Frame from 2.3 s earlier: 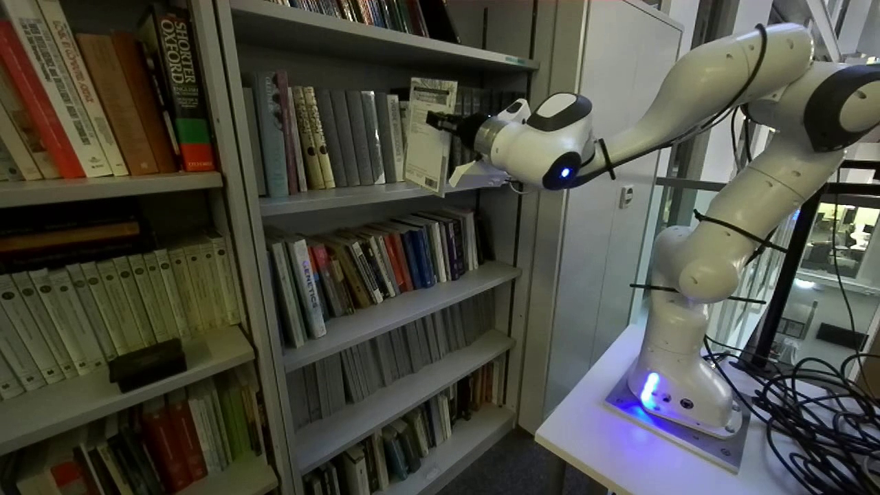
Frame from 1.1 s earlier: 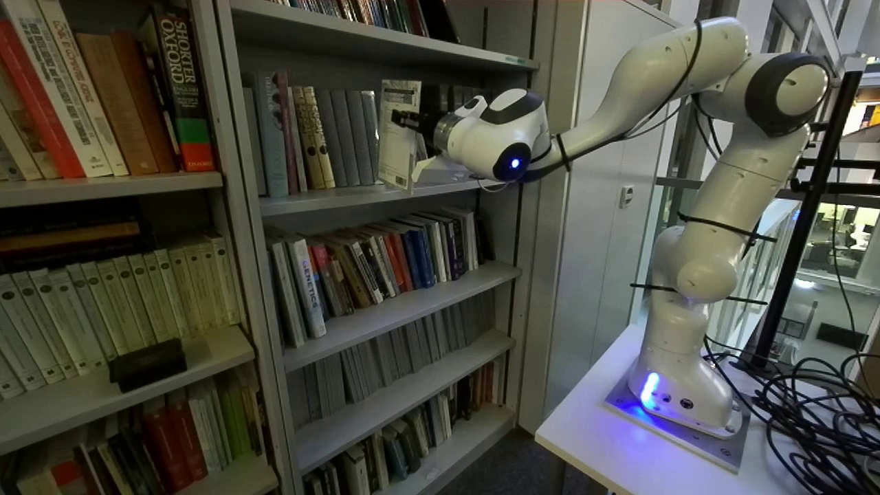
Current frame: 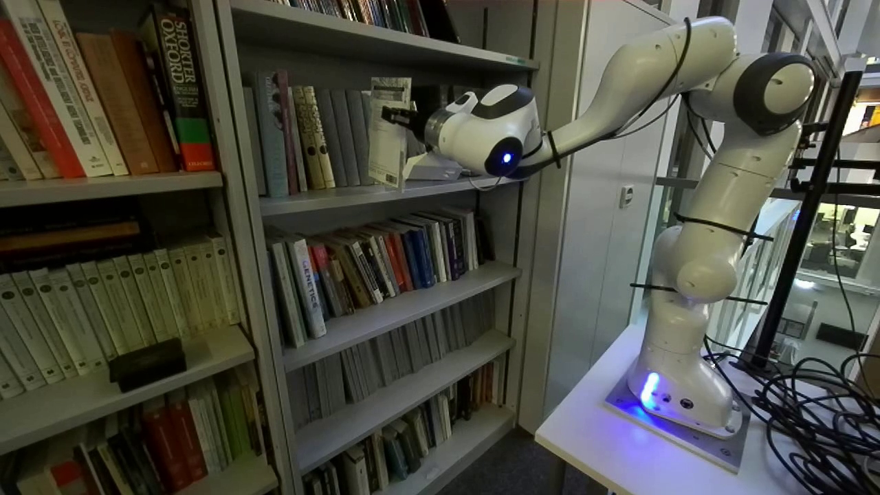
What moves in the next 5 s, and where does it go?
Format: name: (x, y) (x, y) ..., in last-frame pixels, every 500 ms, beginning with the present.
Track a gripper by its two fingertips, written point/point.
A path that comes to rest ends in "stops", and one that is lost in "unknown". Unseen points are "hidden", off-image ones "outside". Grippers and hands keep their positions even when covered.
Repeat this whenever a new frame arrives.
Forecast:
white paperback book: (389, 132) (383, 135) (380, 138) (375, 140) (370, 142) (363, 136) (356, 129) (349, 126) (345, 127) stops
gripper: (395, 111)/(392, 110) (390, 113)/(387, 113) (387, 115)/(383, 115) (383, 118)/(380, 118) (375, 121)/(372, 121) (366, 111)/(363, 111) (362, 103)/(358, 103) (355, 101)/(352, 100) (350, 102)/(346, 101) stops

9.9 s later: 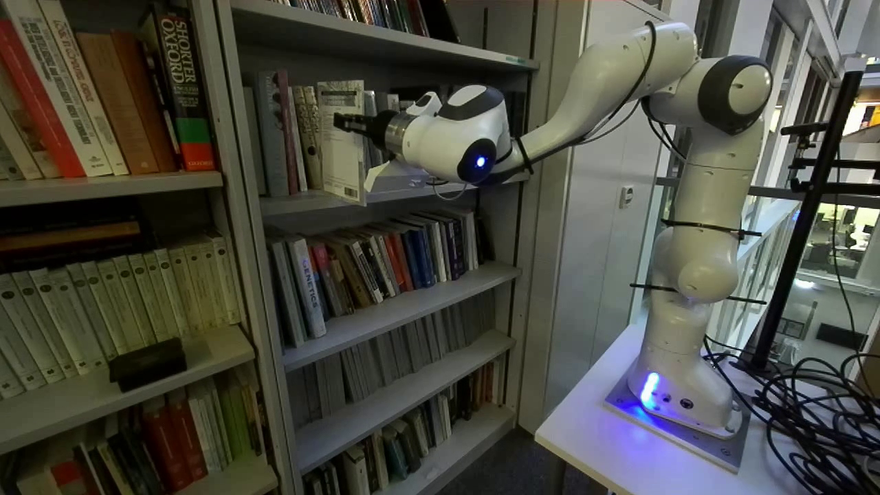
white paperback book: (341, 140) (339, 143) (332, 141) (323, 140) (322, 138) (322, 136) (322, 136) (323, 135) (321, 136) stops
gripper: (349, 117)/(345, 117) (346, 119)/(342, 118) (339, 118)/(335, 118) (328, 118)/(324, 118) (324, 117)/(320, 116) (330, 113)/(327, 113) (331, 113)/(328, 113) (331, 112)/(328, 112) (328, 113)/(325, 113) (324, 111)/(321, 111) (318, 108)/(314, 108)

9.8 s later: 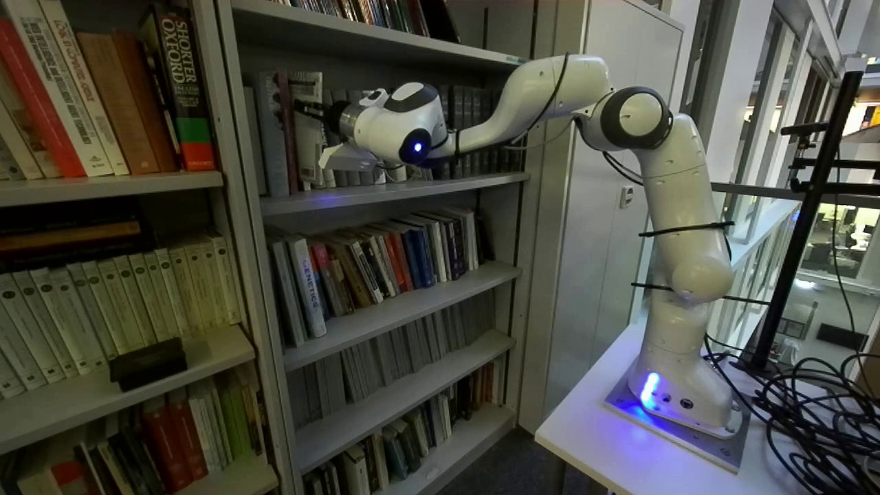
gripper: (308, 105)/(304, 104) (307, 105)/(304, 104) (307, 105)/(304, 104) (307, 105)/(303, 104) (304, 112)/(301, 111) (305, 113)/(302, 113) (303, 117)/(300, 117) (298, 118)/(295, 117) stops

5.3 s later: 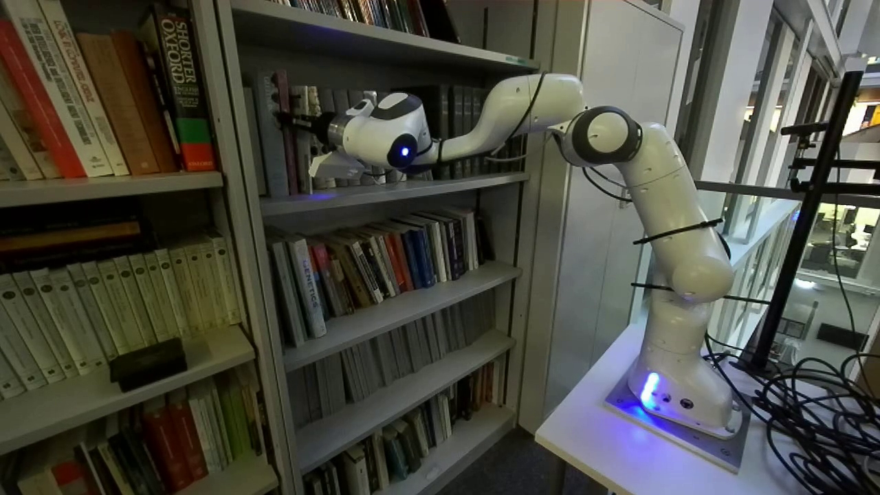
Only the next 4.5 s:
gripper: (295, 118)/(291, 117) (294, 118)/(291, 117) (293, 118)/(290, 117) (293, 118)/(290, 117) (293, 118)/(290, 117) (293, 118)/(290, 117) (293, 118)/(290, 117) (302, 118)/(287, 115) (316, 119)/(286, 114) (316, 119)/(286, 114)

